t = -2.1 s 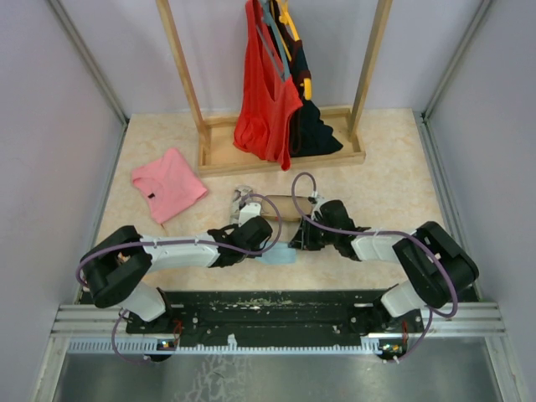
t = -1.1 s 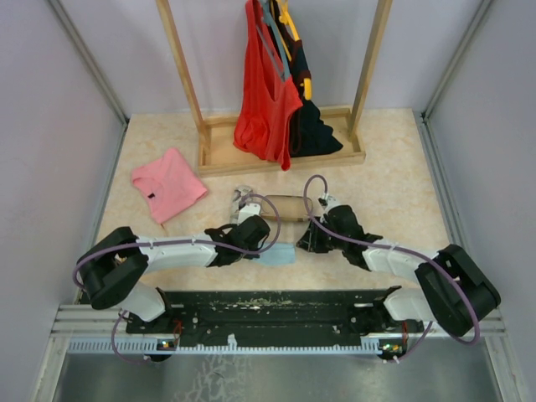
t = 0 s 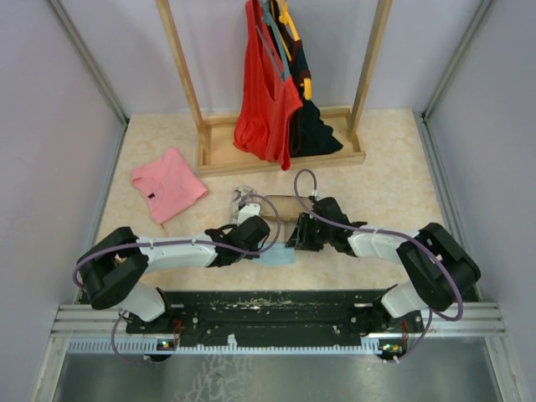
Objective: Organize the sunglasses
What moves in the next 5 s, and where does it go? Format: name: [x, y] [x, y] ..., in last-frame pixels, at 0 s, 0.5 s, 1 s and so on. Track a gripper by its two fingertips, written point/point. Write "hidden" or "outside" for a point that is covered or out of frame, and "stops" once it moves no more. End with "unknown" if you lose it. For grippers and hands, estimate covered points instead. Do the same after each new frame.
light blue cleaning cloth: [276, 253] [276, 253] [276, 253] [276, 251] [278, 246] [281, 237] [286, 222] [289, 214] [289, 210] stops
robot's left gripper: [253, 247]/[253, 247] [253, 247]/[253, 247] [253, 247]/[253, 247] [253, 248]/[253, 248] [256, 242]/[256, 242] [258, 231]/[258, 231] [269, 209]/[269, 209] [269, 202]/[269, 202] stops
robot's right gripper: [287, 245]/[294, 247] [288, 245]/[293, 246] [289, 246]/[290, 246] [291, 244]/[292, 244] [292, 234]/[293, 234] [298, 229]/[298, 229] [304, 221]/[305, 221] [307, 206]/[307, 206] [309, 203]/[309, 203] stops

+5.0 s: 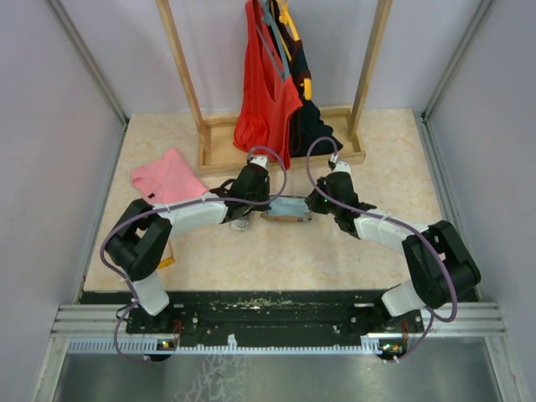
robot's left gripper: [268, 201]/[268, 201] [266, 199]/[266, 199] [267, 202]/[267, 202] [267, 200]/[267, 200] [267, 199]/[267, 199] [267, 198]/[267, 198] [265, 197]/[268, 197] [263, 197]/[269, 197] [258, 191]/[269, 191] [242, 208]/[253, 207] [237, 212]/[249, 211]

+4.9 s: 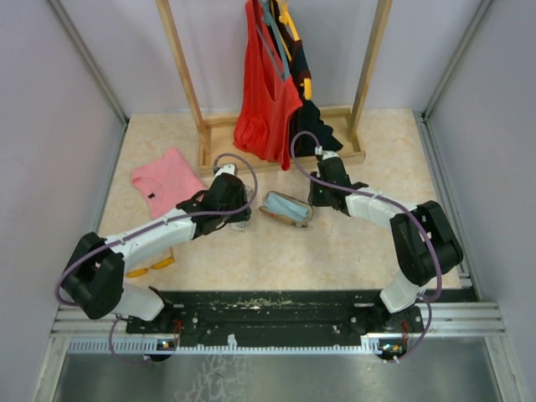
orange sunglasses: [148, 257] [148, 257] [148, 257] [148, 257] [148, 257] [148, 257] [148, 257] [148, 257] [163, 257] [201, 256] [228, 254]
robot's left gripper: [238, 211]/[249, 210] [235, 215]/[247, 213] [234, 217]/[246, 215] [235, 216]/[249, 214] [230, 213]/[245, 211] [187, 219]/[204, 212] [163, 236]/[179, 226] [166, 241]/[177, 233] [176, 236]/[176, 236] [218, 234]/[218, 234] [244, 234]/[244, 234]
robot's right gripper: [309, 199]/[313, 199] [306, 206]/[311, 205] [303, 213]/[307, 212] [300, 207]/[312, 206] [296, 208]/[308, 207] [302, 199]/[314, 198] [305, 213]/[317, 212] [306, 214]/[318, 213] [308, 215]/[320, 214] [314, 220]/[326, 219] [320, 224]/[332, 224]

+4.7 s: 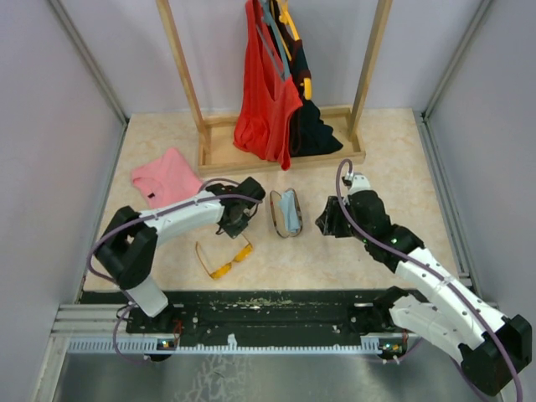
robot's left gripper: [238, 232]/[238, 232] [244, 235]/[247, 232] [242, 225]/[250, 218] [216, 212]/[237, 203] [198, 211]/[223, 207] [182, 215]/[207, 212] [165, 216]/[191, 210] stops
robot's right gripper: [317, 221]/[329, 220] [320, 225]/[333, 225] [328, 221]/[341, 221] [326, 218]/[344, 223] [278, 225]/[298, 231] [254, 242]/[274, 251] [245, 256]/[262, 264] [236, 258]/[248, 265] [237, 260]/[245, 265] [241, 261]/[244, 263] [242, 261]/[247, 264]

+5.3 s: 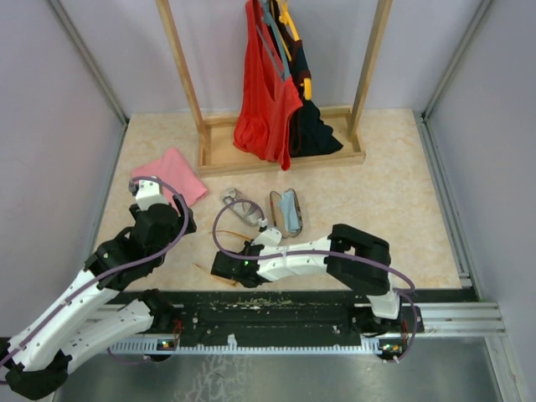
orange sunglasses: [233, 259] [241, 254] [249, 235] [234, 243] [227, 255] [226, 258] [227, 258] [240, 246] [267, 223] [306, 200] [316, 192]
robot's left gripper: [164, 217]/[190, 211] [165, 216]/[190, 210] [175, 205]/[199, 206] [168, 203]/[193, 203] [159, 205]/[185, 204] [158, 207]/[184, 205] [159, 207]/[184, 206] [160, 208]/[185, 206] [190, 202]/[212, 205] [230, 214]/[249, 221] [251, 228]/[269, 234]
robot's right gripper: [246, 262]/[248, 263] [252, 257]/[254, 257] [264, 228]/[265, 228] [237, 228]/[239, 227] [235, 248]/[237, 247] [236, 246]/[243, 243] [238, 247]/[242, 245] [241, 245]/[242, 245] [282, 220]/[282, 220] [332, 203]/[333, 204] [331, 194]/[332, 194]

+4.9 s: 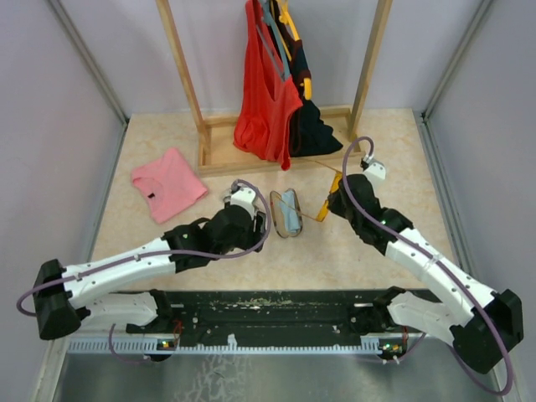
orange sunglasses: [317, 191] [305, 198] [294, 204] [289, 209] [287, 212] [298, 213] stops
robot's left gripper: [249, 227]/[267, 234] [265, 213]/[284, 219] [267, 204]/[286, 210] [271, 199]/[290, 205] [271, 197]/[290, 204] [233, 184]/[255, 186] [227, 166]/[249, 166] [243, 189]/[263, 191] [256, 204]/[275, 208] [266, 212]/[285, 217] [261, 209]/[282, 213]
robot's right gripper: [331, 196]/[332, 196] [326, 196]/[326, 196] [307, 205]/[308, 205] [298, 213]/[298, 213] [297, 214]/[298, 214] [309, 213]/[310, 213] [302, 213]/[303, 212] [298, 206]/[299, 206] [299, 203]/[300, 203] [292, 206]/[293, 206] [297, 207]/[298, 207]

